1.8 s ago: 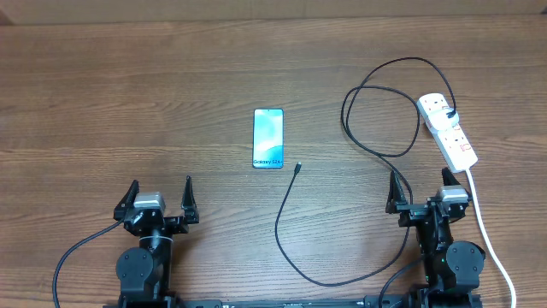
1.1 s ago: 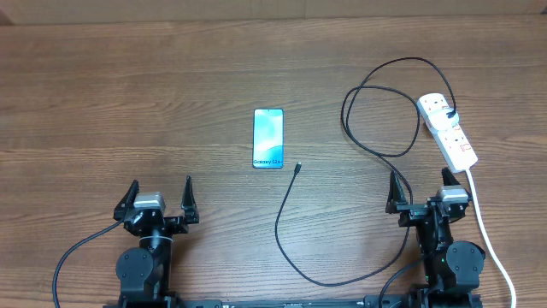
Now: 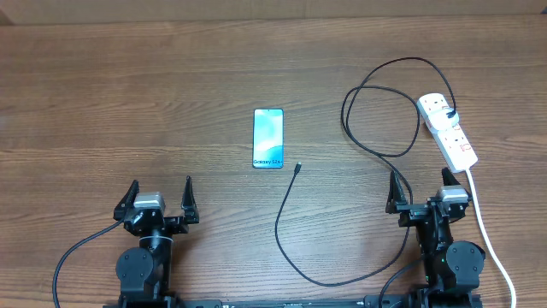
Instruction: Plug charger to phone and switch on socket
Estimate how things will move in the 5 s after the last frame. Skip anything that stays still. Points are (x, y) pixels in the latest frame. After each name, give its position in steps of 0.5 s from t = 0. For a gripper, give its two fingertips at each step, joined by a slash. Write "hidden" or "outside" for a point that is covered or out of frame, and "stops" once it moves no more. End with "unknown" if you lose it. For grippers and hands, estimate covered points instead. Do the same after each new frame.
robot's left gripper: (138, 183)/(185, 180) (138, 183)/(185, 180) (138, 183)/(185, 180) (138, 183)/(185, 180) (159, 173)/(204, 180) (125, 150)/(186, 165) (160, 66)/(208, 72) (229, 100)/(275, 98) (243, 110)/(285, 105) (252, 133)/(290, 128) (253, 132)/(291, 132)

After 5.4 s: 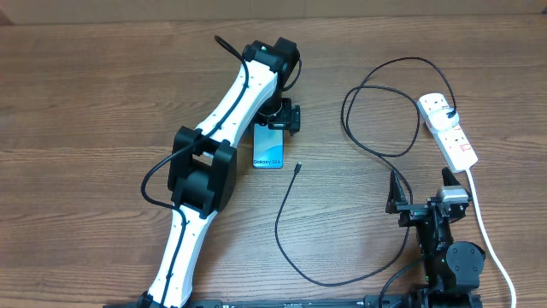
robot's left gripper: (252, 133)/(289, 133) (251, 139)/(288, 137) (251, 141)/(288, 139) (250, 142)/(287, 144) (252, 143)/(286, 144) (252, 144)/(286, 144) (251, 143)/(286, 144) (254, 143)/(284, 144) (252, 142)/(284, 143) stops

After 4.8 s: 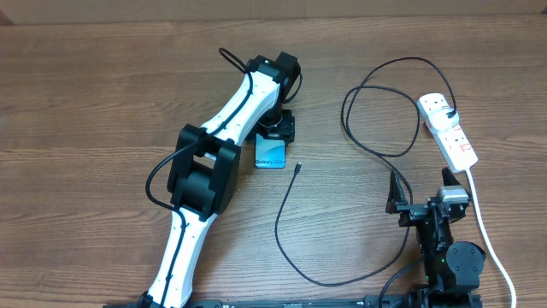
blue-screen smartphone: (270, 138) (260, 133) (268, 136) (281, 134) (295, 134) (302, 142) (309, 151) stops
robot's left gripper: (255, 143)/(282, 144) (247, 140)/(274, 138) (256, 145)/(283, 140) (265, 145)/(290, 136) (287, 137)/(306, 119) (287, 132)/(304, 113) (271, 143)/(302, 132) (280, 121)/(319, 128) (290, 133)/(327, 144) (293, 137)/(329, 148) (292, 146)/(328, 157)

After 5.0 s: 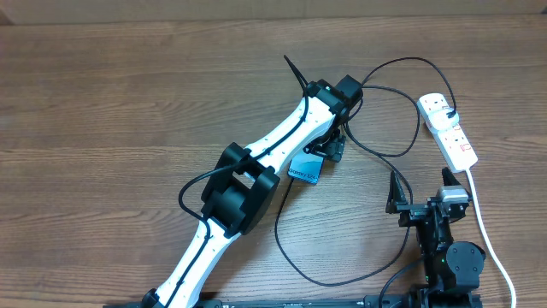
blue-screen smartphone: (310, 152) (312, 154) (312, 155) (313, 154) (311, 139) (302, 106) (289, 74) (277, 60) (257, 53) (251, 50) (251, 50)
robot's left gripper: (292, 146)/(328, 157) (298, 148)/(326, 157) (294, 148)/(328, 158) (298, 151)/(325, 159) (296, 132)/(325, 138) (300, 118)/(324, 106) (286, 81)/(293, 53) (278, 73)/(280, 40) (255, 64)/(255, 32) stops
robot's right gripper: (394, 172)/(442, 168) (394, 172)/(442, 168) (394, 172)/(442, 168) (394, 172)/(442, 168) (394, 172)/(442, 168) (394, 172)/(442, 168) (394, 172)/(442, 168) (394, 172)/(442, 168) (394, 172)/(442, 166) (380, 178)/(429, 158) (388, 170)/(437, 154)

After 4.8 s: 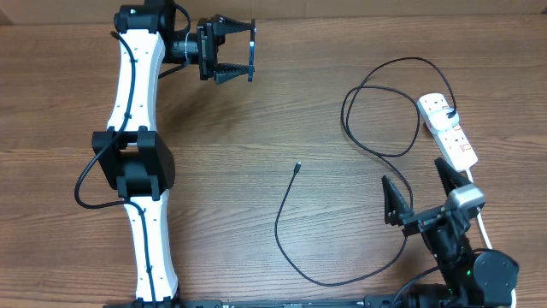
robot's left gripper: (254, 64)/(253, 31) (254, 64)/(253, 31) (254, 64)/(253, 31) (254, 64)/(253, 31) (254, 64)/(253, 31) (254, 64)/(253, 31) (254, 64)/(253, 31) (254, 64)/(253, 31) (264, 68)/(265, 34) (272, 71)/(274, 38) (272, 72)/(274, 38)
robot's right gripper: (386, 176)/(434, 158) (374, 175)/(418, 155) (374, 175)/(418, 155) (375, 175)/(419, 155) (373, 174)/(415, 150) (382, 151)/(426, 133) (355, 95)/(397, 84) (269, 75)/(312, 58) (239, 75)/(289, 65) (251, 70)/(293, 70) (263, 66)/(295, 67)

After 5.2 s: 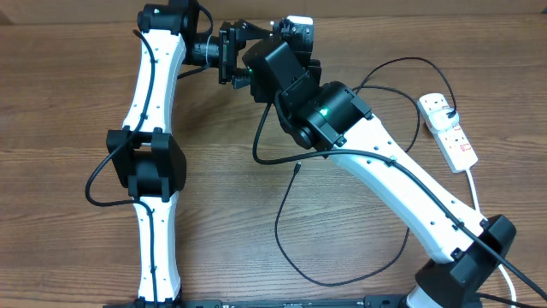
robot's right gripper: (262, 66)/(295, 68) (262, 64)/(289, 65) (265, 66)/(285, 67) (267, 67)/(282, 67) (267, 68)/(279, 68) (267, 67)/(279, 68) (268, 68)/(278, 68) (268, 67)/(277, 67) (268, 67)/(277, 68) (277, 68)/(278, 68) (275, 65)/(275, 65)

